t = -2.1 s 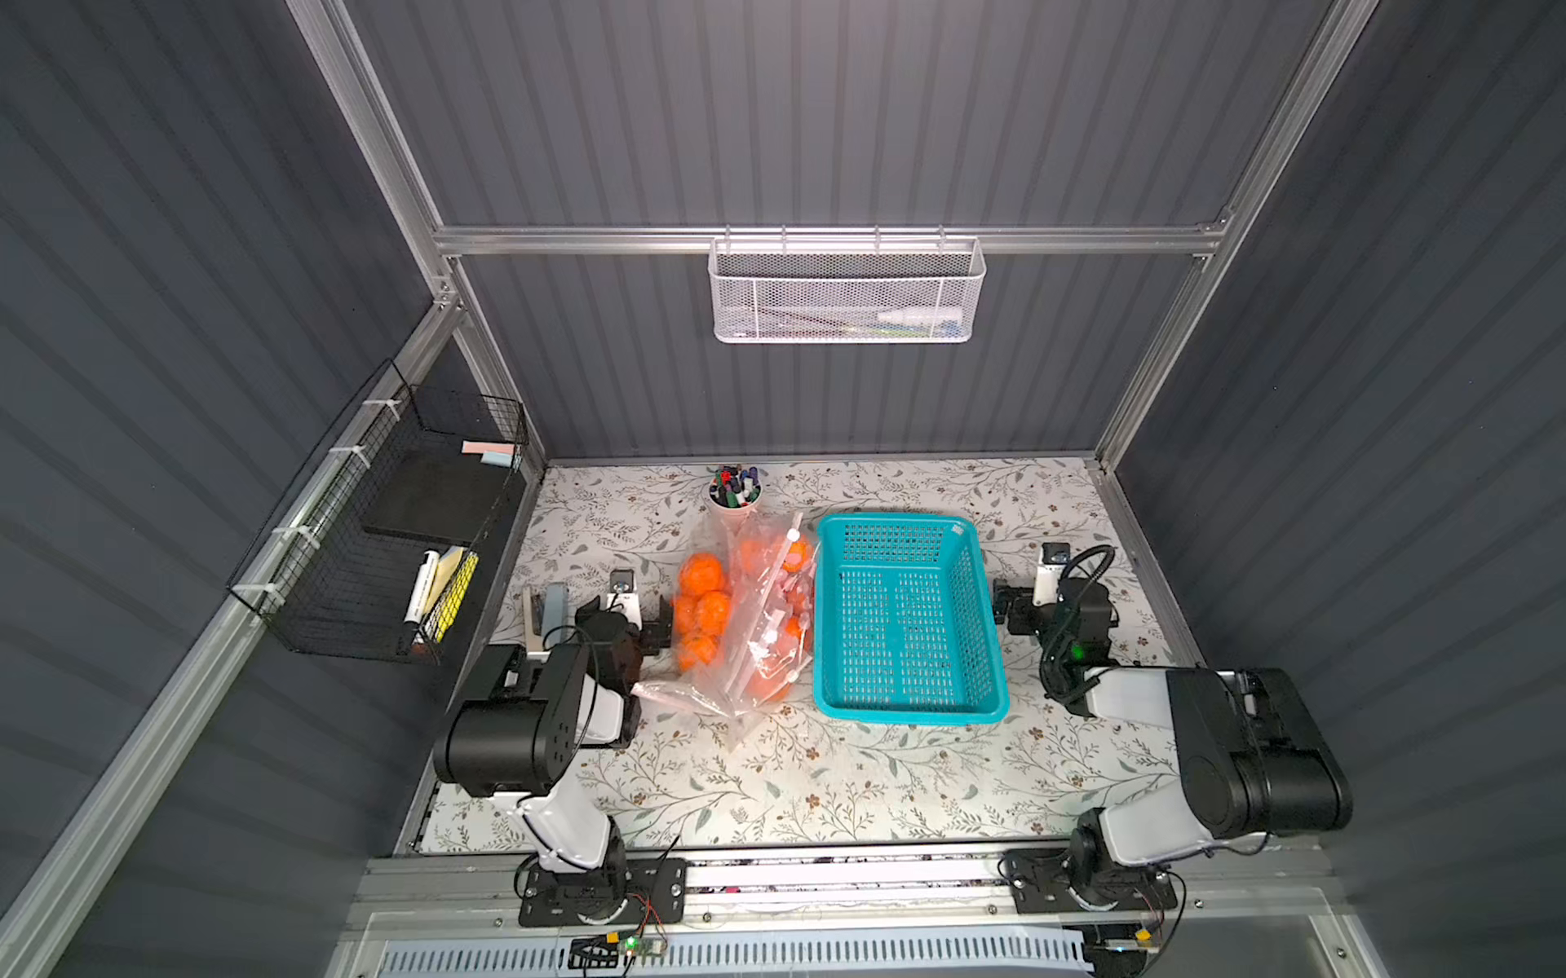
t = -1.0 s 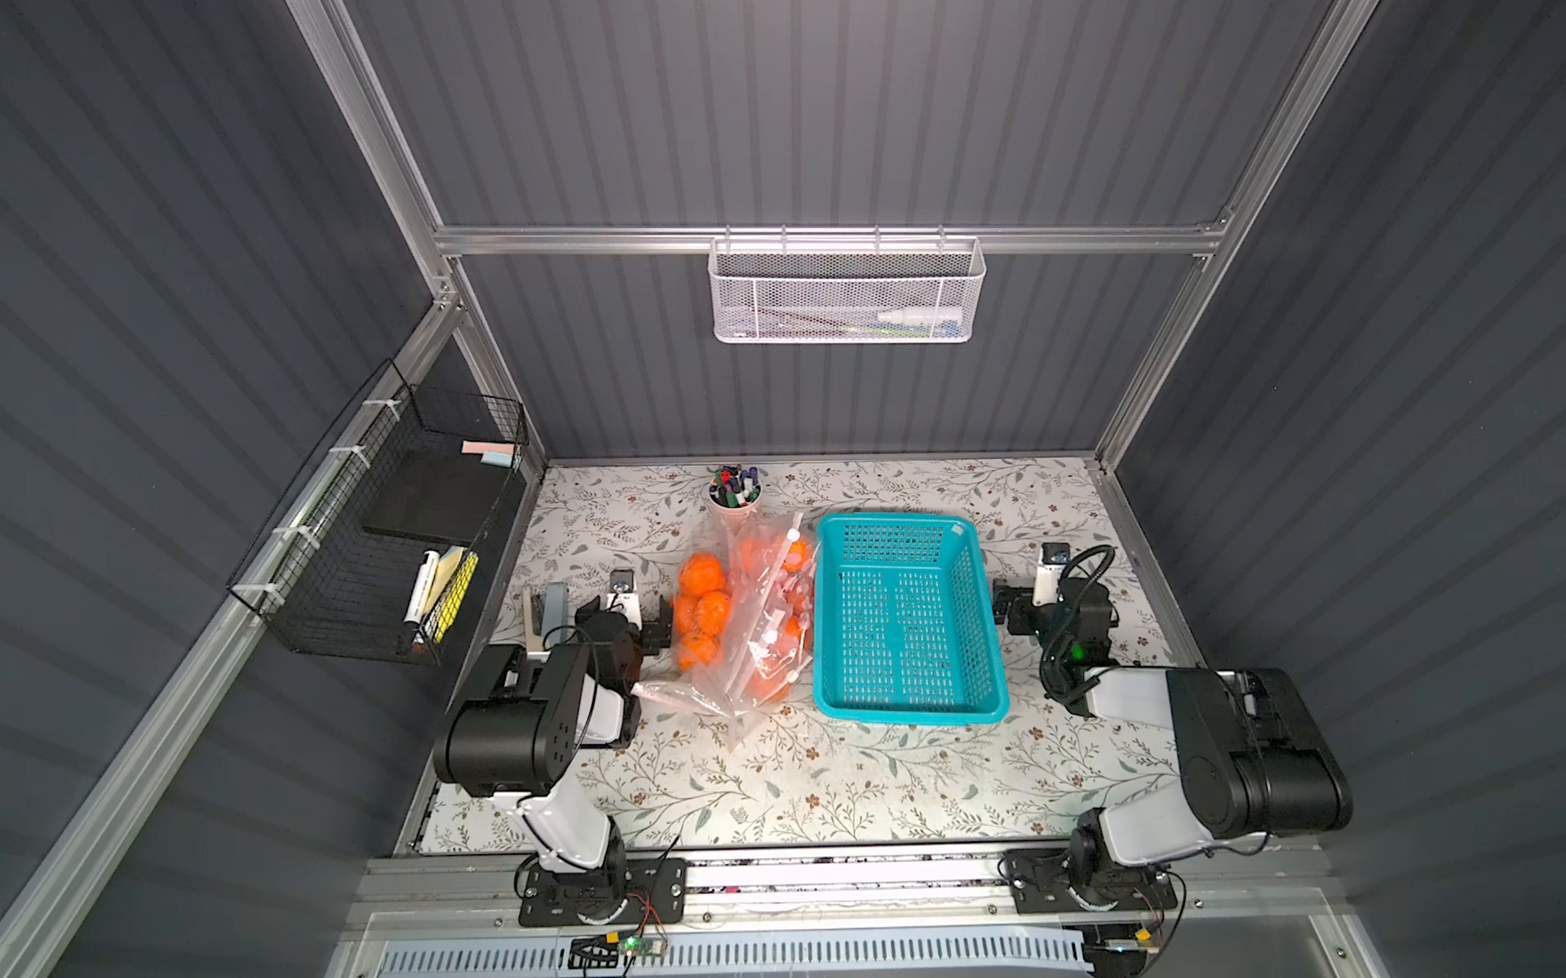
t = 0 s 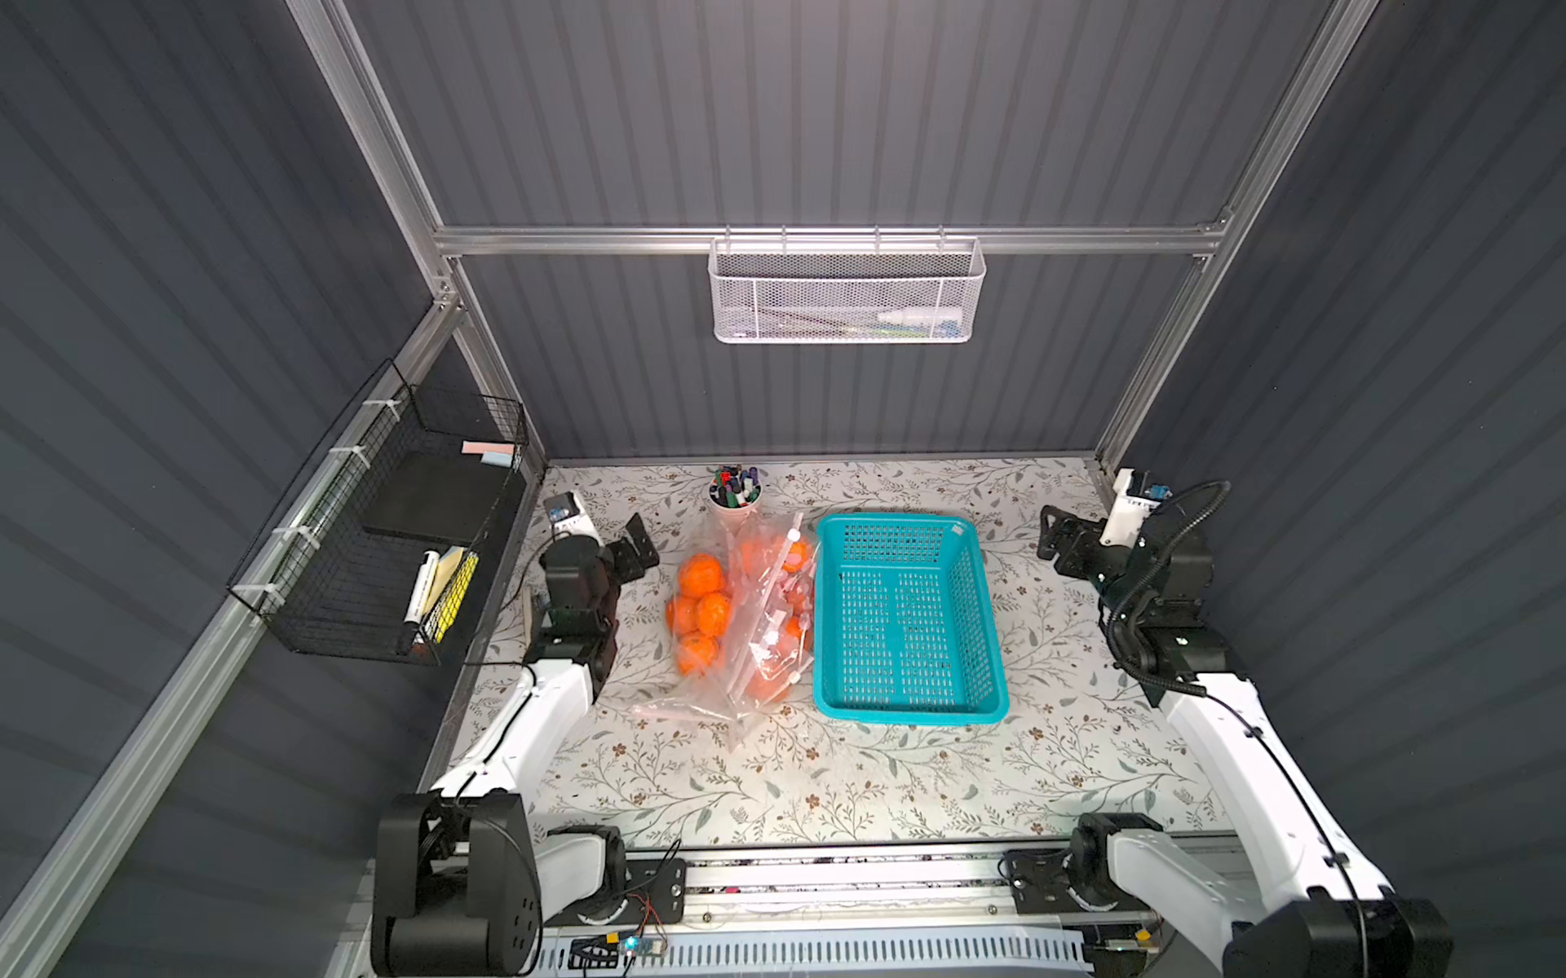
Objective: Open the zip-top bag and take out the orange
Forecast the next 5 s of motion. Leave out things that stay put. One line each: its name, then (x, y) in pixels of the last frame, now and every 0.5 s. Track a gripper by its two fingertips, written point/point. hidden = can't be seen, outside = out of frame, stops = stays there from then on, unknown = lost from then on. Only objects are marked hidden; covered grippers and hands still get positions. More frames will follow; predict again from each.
teal plastic basket: (908, 616) (919, 605) (931, 593) (940, 584) stops
robot's left gripper: (577, 540)/(637, 519) (627, 526)/(684, 521) (633, 548)/(690, 546) (634, 554)/(691, 554) (626, 570)/(687, 574) (626, 573)/(686, 578) (624, 572)/(685, 577) (624, 572)/(684, 577) (624, 572)/(684, 577) (622, 572)/(683, 577) (662, 558)/(717, 578)
robot's right gripper: (1048, 511)/(1101, 523) (969, 619)/(1007, 629) (979, 615)/(989, 616) (994, 599)/(1017, 604) (926, 567)/(954, 555) (842, 722)/(843, 680) (815, 690)/(814, 659) (799, 669)/(800, 641) (789, 665)/(791, 649) (790, 659)/(790, 658) (797, 598)/(797, 597)

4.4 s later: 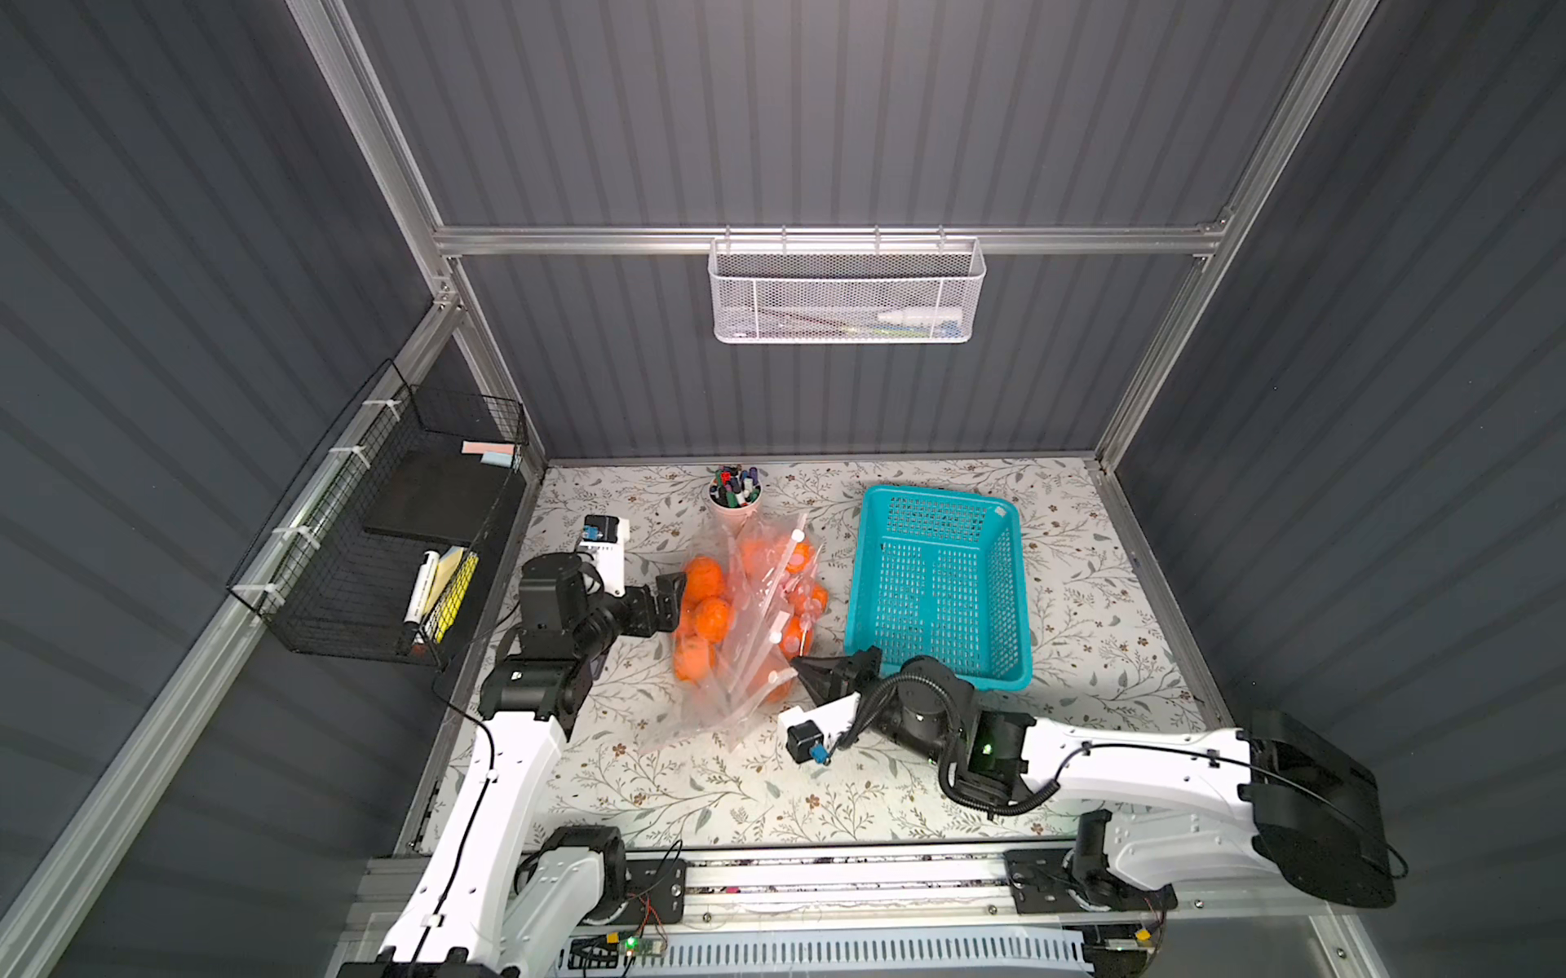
clear zip-top bag of oranges: (719, 636) (723, 637) (727, 638) (729, 639) (729, 641) (729, 643) (736, 645) (743, 650) (748, 657) stops
orange: (692, 660) (694, 659) (696, 658) (699, 661) (704, 668) (709, 676) (708, 674) (715, 672) (737, 691) (747, 706) (748, 708)
robot's left gripper: (622, 572)/(683, 577) (647, 562)/(704, 577) (701, 566)/(750, 603) (739, 596)/(782, 636) (744, 597)/(776, 626) (768, 615)/(773, 619) (790, 636)/(794, 641) (782, 625)/(805, 652) (749, 560)/(788, 616) (752, 579)/(784, 619) (779, 605)/(788, 618)
robot's right gripper: (793, 662)/(793, 661) (799, 610)/(799, 610) (790, 589)/(790, 589) (794, 589)/(794, 589) (810, 609)/(810, 608) (850, 669)/(852, 607) (816, 635)/(813, 598) (822, 622)/(822, 621) (801, 611)/(801, 608) (804, 612)/(805, 604) (845, 687)/(841, 617)

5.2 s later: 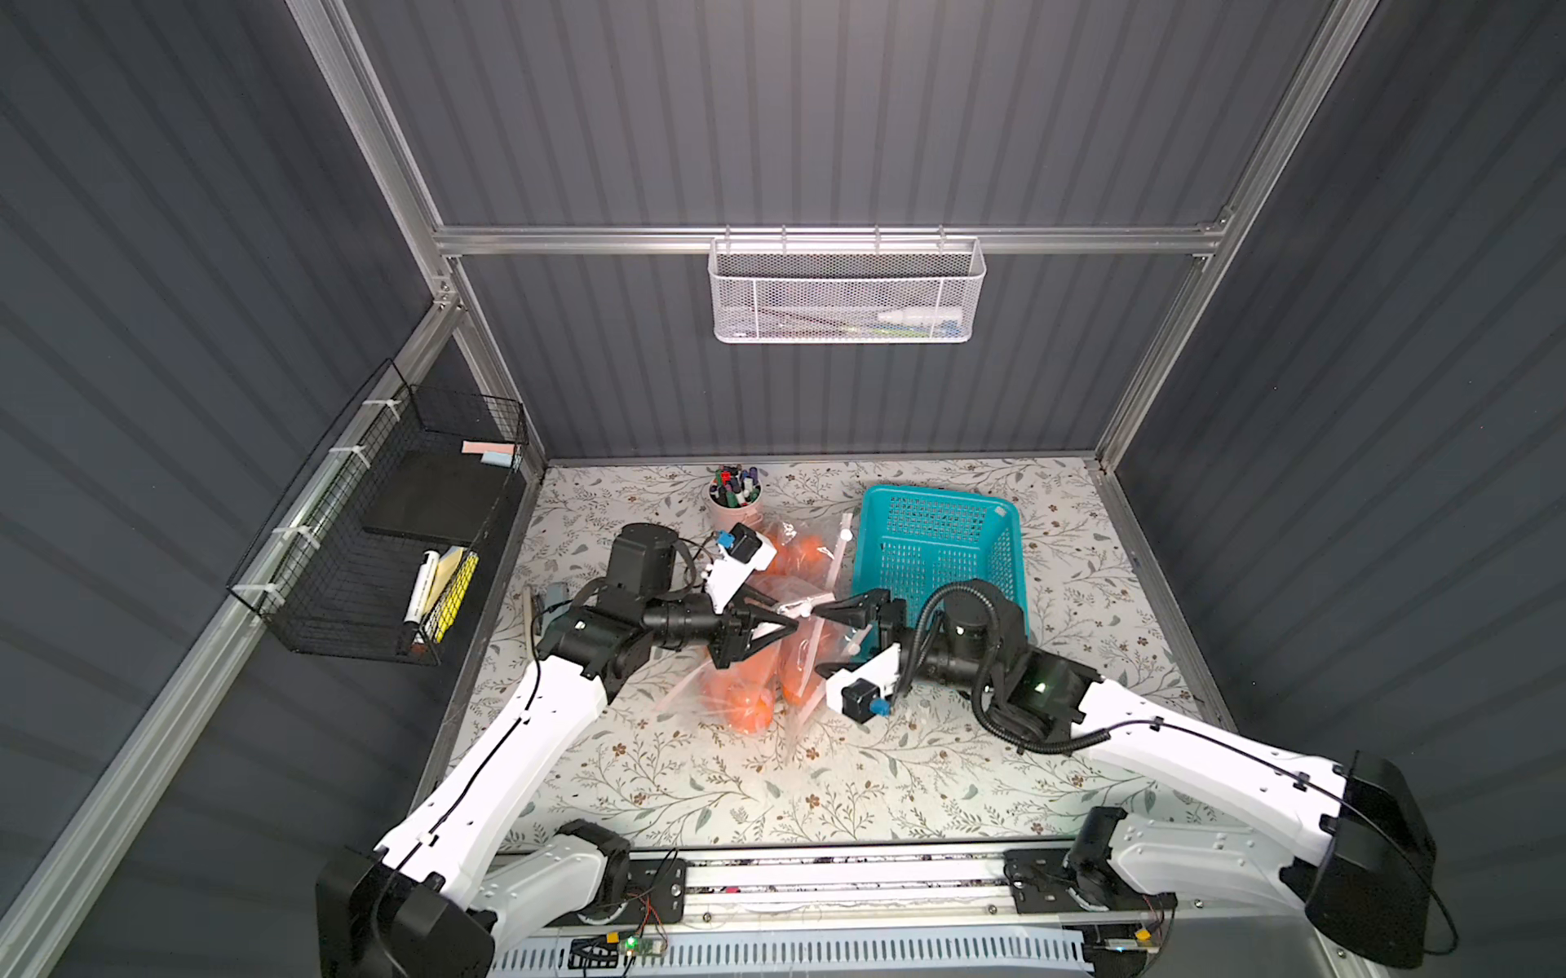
robot's left gripper: (787, 611)/(796, 626) (794, 619)/(802, 632) (773, 583)/(805, 623) (757, 550)/(792, 600) (761, 561)/(795, 618) (779, 591)/(789, 609) (783, 595)/(790, 609) (782, 591)/(794, 615) (782, 546)/(803, 592) (797, 563)/(808, 596) (800, 583)/(807, 605)
robot's right gripper: (820, 665)/(818, 611) (823, 602)/(822, 587) (831, 598)/(831, 595) (817, 622)/(817, 620) (821, 618)/(821, 616) (823, 636)/(820, 610) (833, 625)/(833, 590) (821, 602)/(821, 596) stops

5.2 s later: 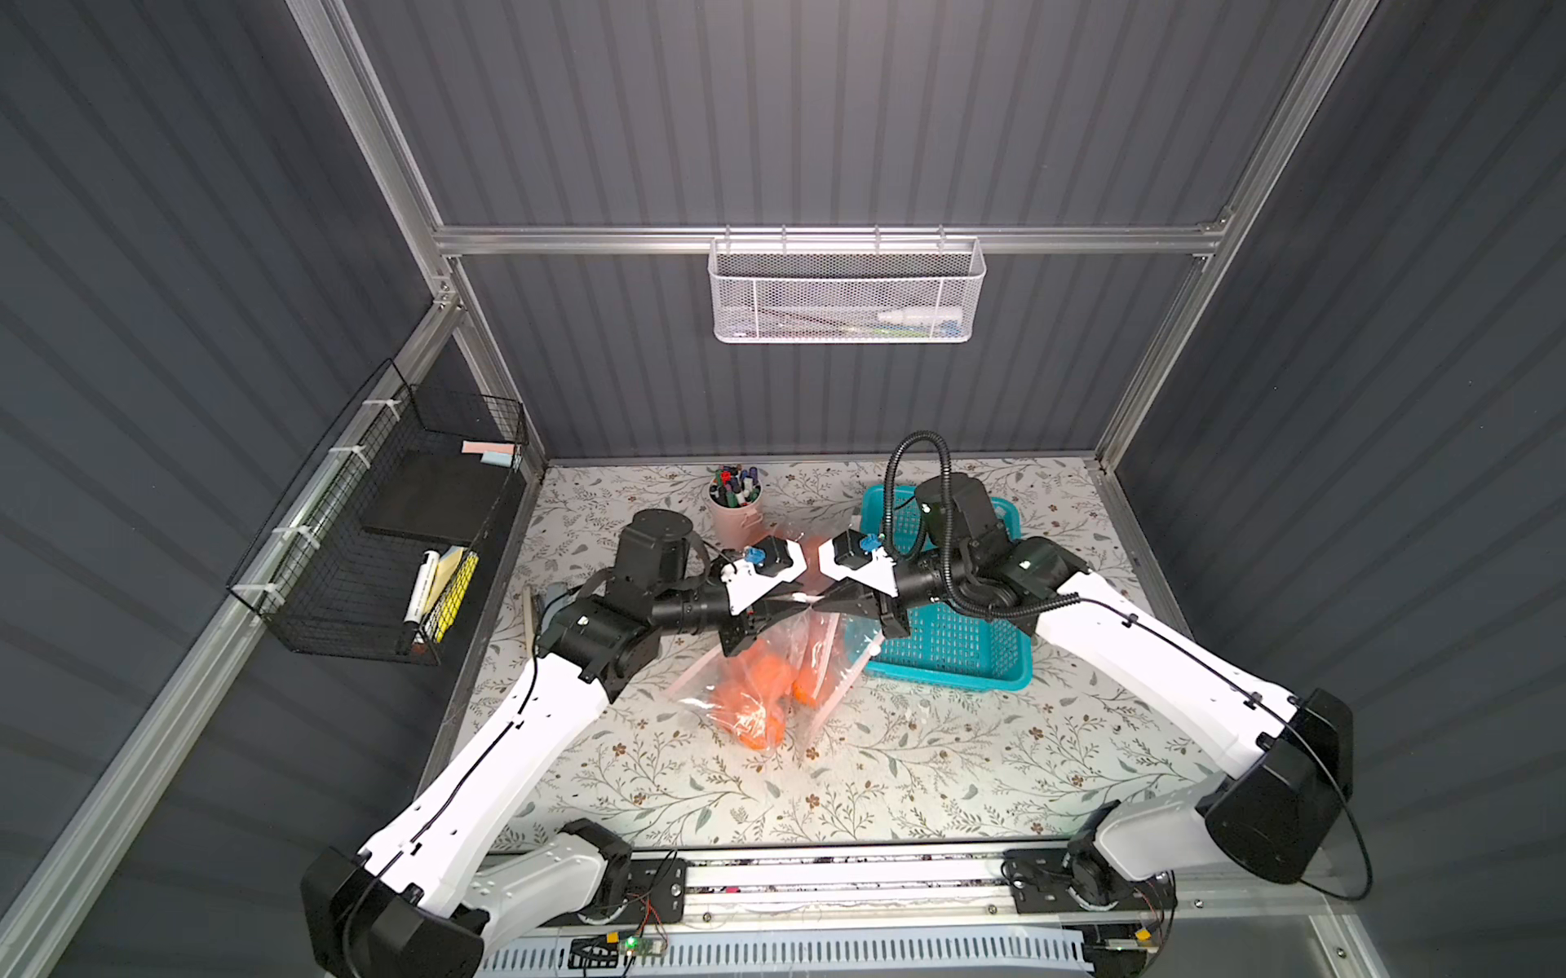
clear zip-top bag of oranges: (751, 672) (746, 665) (751, 628) (761, 623) (766, 621) (766, 621) (772, 630) (776, 637) (772, 642) (733, 598) (700, 565)
orange: (761, 726) (754, 724) (734, 702) (731, 692) (729, 687) (731, 689) (746, 703) (756, 713) (758, 716) (737, 679) (680, 641)
robot's left gripper: (800, 587)/(806, 605) (798, 588)/(801, 595) (758, 572)/(764, 577) (732, 589)/(737, 593) (717, 608)/(723, 612) (707, 621)/(713, 624) (704, 603)/(752, 638) (773, 577)/(801, 596) (771, 614)/(793, 631) (724, 568)/(725, 569) (695, 528)/(697, 529)
robot's right gripper: (815, 607)/(815, 606) (814, 588)/(814, 587) (825, 531)/(825, 530) (837, 518)/(837, 518) (837, 518)/(837, 518) (839, 517)/(839, 517) (843, 529)/(843, 528) (836, 547)/(836, 547) (836, 550)/(836, 549) (846, 535)/(862, 508) (862, 605)/(886, 598)

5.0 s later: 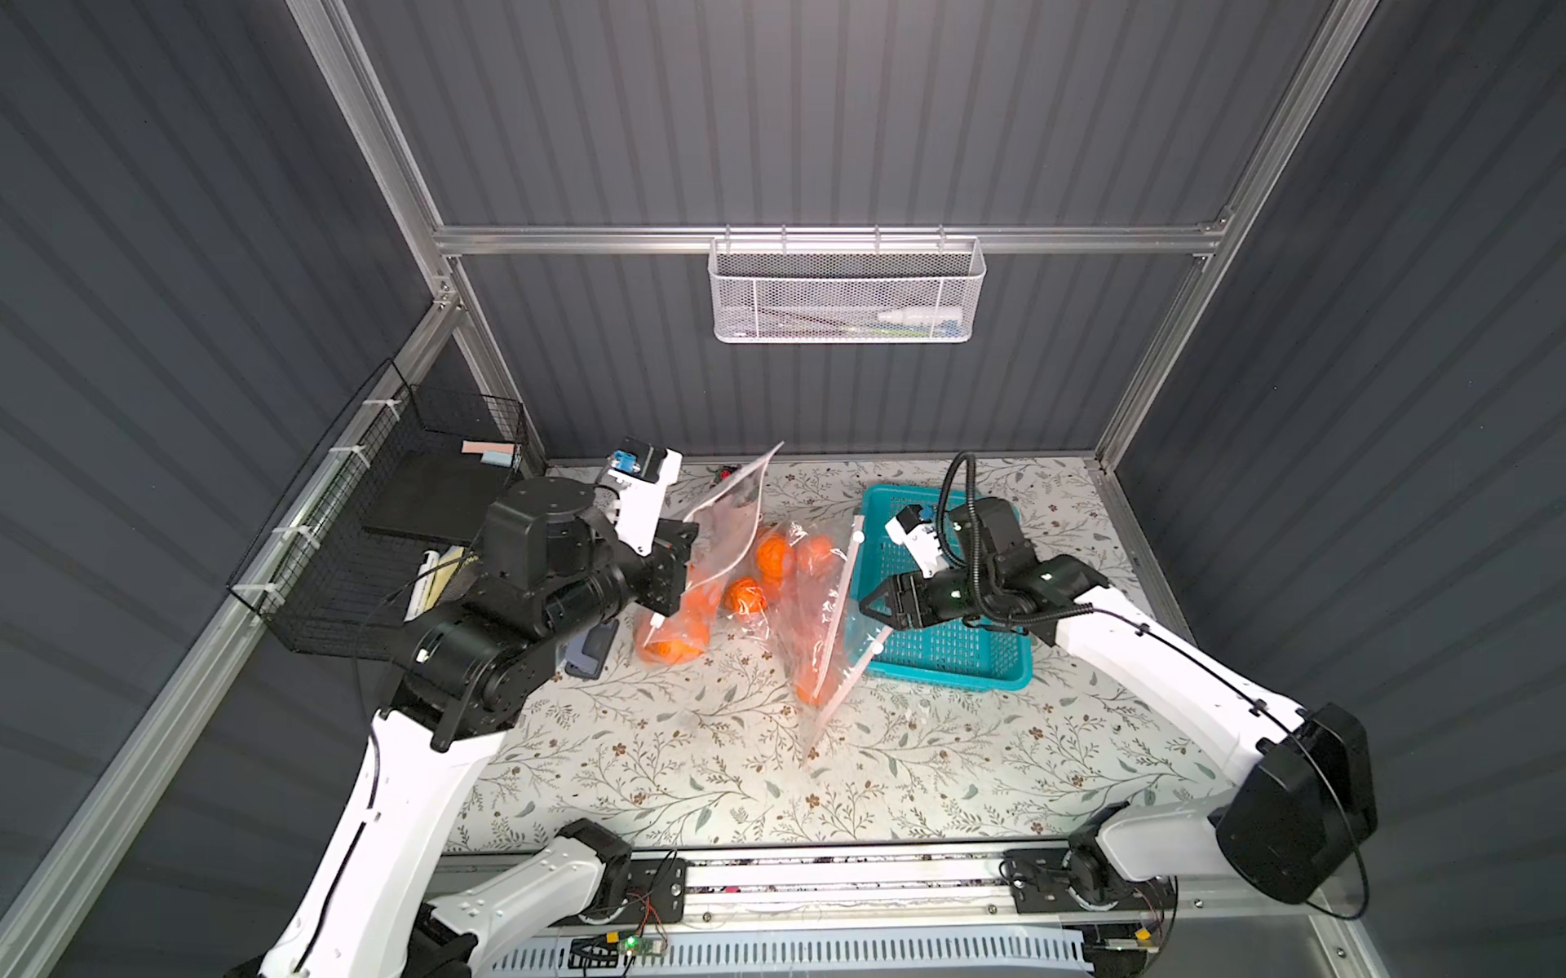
clear zip-top bag of oranges: (700, 565) (719, 621) (739, 677) (740, 682) (740, 687) (739, 691) (740, 691) (744, 685) stops
clear zip-top bag of small oranges: (815, 616) (794, 599) (773, 582) (764, 557) (757, 544) stops
orange: (680, 641) (711, 692) (741, 743) (753, 736) (763, 729) (767, 724) (769, 721) (773, 721) (773, 719) (744, 717) (728, 720)
robot's left gripper: (695, 528)/(697, 529) (739, 619)/(741, 619) (770, 632)/(771, 633) (778, 633)/(778, 634) (789, 620)/(789, 621) (796, 613)/(797, 614) (755, 606)/(801, 619) (669, 691)/(724, 672) (697, 723)/(712, 716) (713, 652)/(715, 652) (709, 652)/(710, 652)
robot's right gripper: (862, 605)/(886, 598) (798, 595)/(802, 595) (748, 554)/(748, 554) (724, 507)/(731, 506) (852, 478)/(872, 474) (801, 585)/(801, 585) (796, 634)/(796, 633) (795, 644)/(798, 642) (801, 655)/(803, 653) stops

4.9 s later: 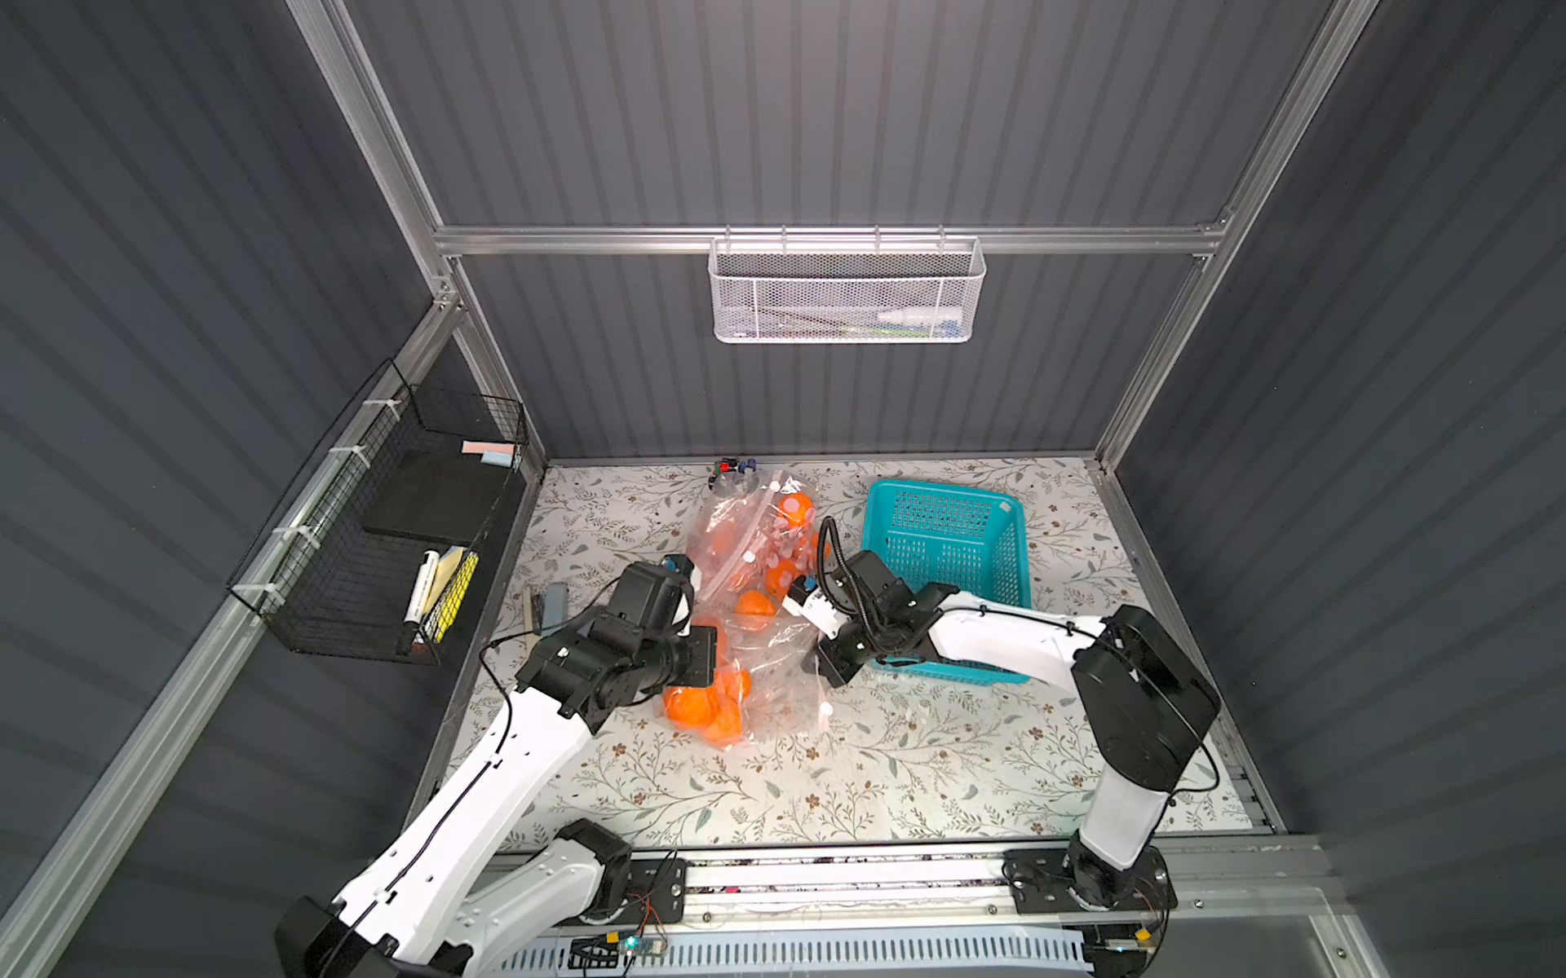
clear zip-top bag of oranges: (744, 680) (771, 685) (757, 693) (759, 694) (763, 700) (760, 721) (754, 737) (745, 748) (740, 750) (737, 732) (741, 717)
orange: (724, 719) (744, 724) (742, 704) (770, 703) (795, 719) (798, 744) (793, 767) (783, 774) (776, 768) (801, 739) (846, 687)
robot's left gripper: (708, 651)/(709, 651) (720, 658)/(722, 658) (713, 656)/(714, 657) (718, 638)/(719, 639) (742, 624)/(743, 625) (701, 651)/(703, 651) (699, 677)/(700, 677) (699, 670)/(700, 670) (699, 675)/(700, 675) (662, 665)/(664, 664) (644, 660)/(645, 660)
robot's right gripper: (801, 664)/(802, 663) (850, 669)/(852, 666) (807, 700)/(815, 690) (808, 711)/(812, 706) (810, 711)/(820, 696) (811, 719)/(825, 696) (810, 743)/(821, 707) (798, 793)/(801, 738) (779, 789)/(781, 754) (813, 764)/(819, 732) (845, 723)/(857, 696)

